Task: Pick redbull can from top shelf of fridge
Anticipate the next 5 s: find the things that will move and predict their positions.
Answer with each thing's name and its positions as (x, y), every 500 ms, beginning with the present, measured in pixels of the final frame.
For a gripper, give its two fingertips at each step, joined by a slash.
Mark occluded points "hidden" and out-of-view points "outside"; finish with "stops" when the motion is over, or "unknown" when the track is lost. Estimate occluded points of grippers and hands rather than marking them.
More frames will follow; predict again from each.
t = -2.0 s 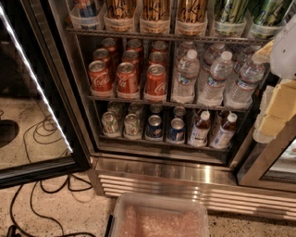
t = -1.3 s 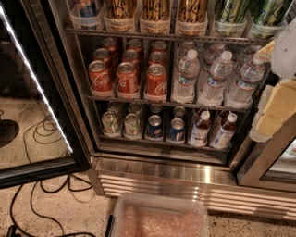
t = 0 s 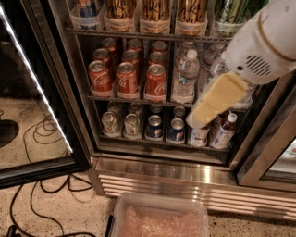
robot gripper with yellow fingers: (193, 124)/(191, 118) (139, 121)/(137, 115) (102, 114)/(99, 108) (98, 114)/(96, 108) (85, 115)/(83, 109) (74, 110)/(73, 104) (71, 91)/(71, 85) (69, 78)/(70, 72) (69, 74)/(69, 68) (72, 62)/(72, 56) (72, 37)/(73, 31)

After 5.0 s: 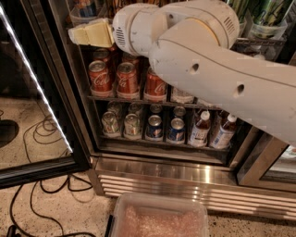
robot gripper with yellow fingers: (72, 37)/(73, 31) (68, 38)/(68, 32) (55, 40)/(56, 34) (61, 35)/(62, 30) (77, 22)/(80, 18) (83, 18)/(87, 15) (62, 20)/(65, 16) (47, 20)/(49, 15) (43, 18)/(44, 12) (44, 13)/(46, 8) (43, 10)/(47, 5)

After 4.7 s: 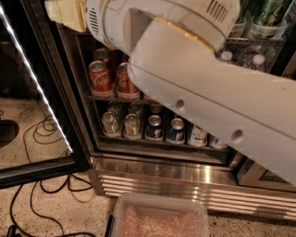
robot gripper with yellow fingers: (47, 9)/(50, 4) (41, 10)/(45, 6) (42, 29)/(46, 25) (42, 37)/(47, 33) (42, 40)/(47, 36) (40, 37)/(58, 30) (39, 29)/(94, 13) (40, 22)/(91, 5) (42, 19)/(90, 2) (44, 17)/(90, 2) (47, 17)/(92, 2)

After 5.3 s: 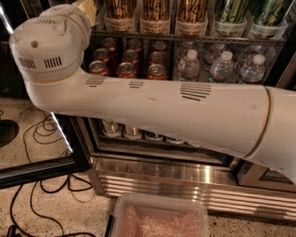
robot gripper with yellow fingers: (50, 16)/(93, 2) (55, 15)/(98, 2) (57, 14)/(100, 1) (55, 13)/(97, 1) (52, 13)/(94, 1) (51, 13)/(93, 1) (50, 12)/(92, 0) (51, 12)/(90, 0) (55, 12)/(92, 0) (58, 10)/(94, 0) (61, 9)/(96, 0)

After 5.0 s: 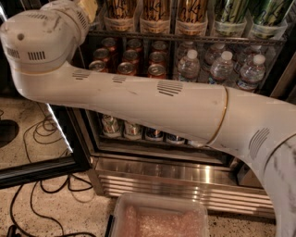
blue and silver Red Bull can: hidden hidden hidden hidden hidden hidden hidden hidden hidden (71, 14) (75, 26)
robot gripper with yellow fingers: (61, 9)/(96, 0) (68, 7)/(99, 0) (70, 7)/(98, 0) (73, 6)/(96, 0) (74, 4)/(95, 0) (73, 2)/(95, 0) outside outside (65, 4)/(86, 0) (59, 22)/(79, 8) (64, 37)/(84, 19)

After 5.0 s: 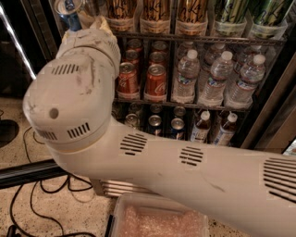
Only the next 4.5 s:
blue and silver Red Bull can: (75, 26) (82, 28) (90, 30) (103, 33) (126, 38) (140, 41) (136, 41) (127, 57) (121, 65) (118, 67)
robot gripper with yellow fingers: (64, 37)/(84, 19) (71, 39)/(92, 20) (78, 41)/(101, 21) (91, 43)/(115, 24) (113, 48)/(139, 31) (126, 52)/(154, 36) (121, 52)/(149, 35) (110, 68)/(140, 51) (102, 77)/(134, 59) (99, 80)/(132, 62)

